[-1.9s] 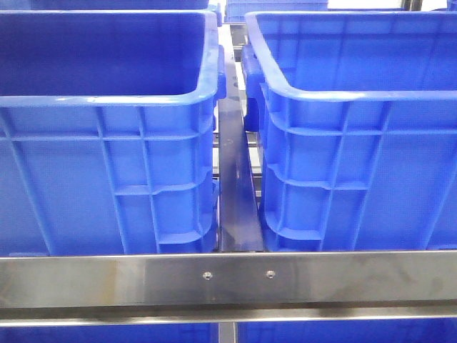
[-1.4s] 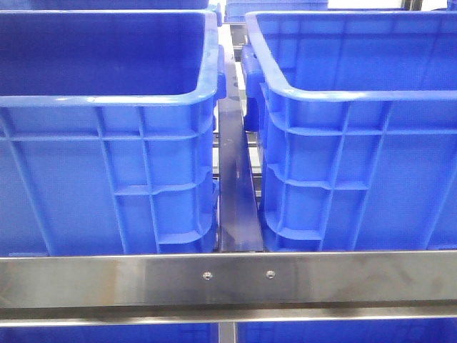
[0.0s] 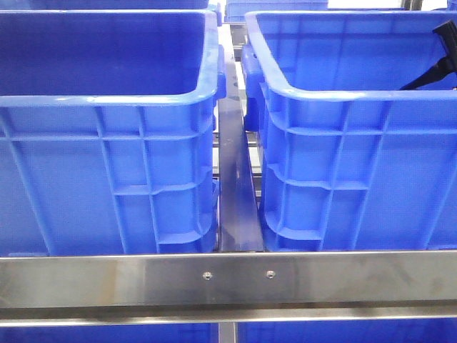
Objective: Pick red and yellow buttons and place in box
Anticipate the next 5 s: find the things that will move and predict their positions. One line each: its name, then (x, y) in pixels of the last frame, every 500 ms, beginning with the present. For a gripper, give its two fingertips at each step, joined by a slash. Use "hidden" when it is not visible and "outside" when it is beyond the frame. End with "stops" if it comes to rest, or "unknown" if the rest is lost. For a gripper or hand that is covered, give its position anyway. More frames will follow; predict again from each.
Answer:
black robot gripper: (395, 93)/(420, 119) (398, 84)/(427, 119) (404, 54)/(437, 100) (409, 9)/(439, 37) outside outside outside outside outside outside outside

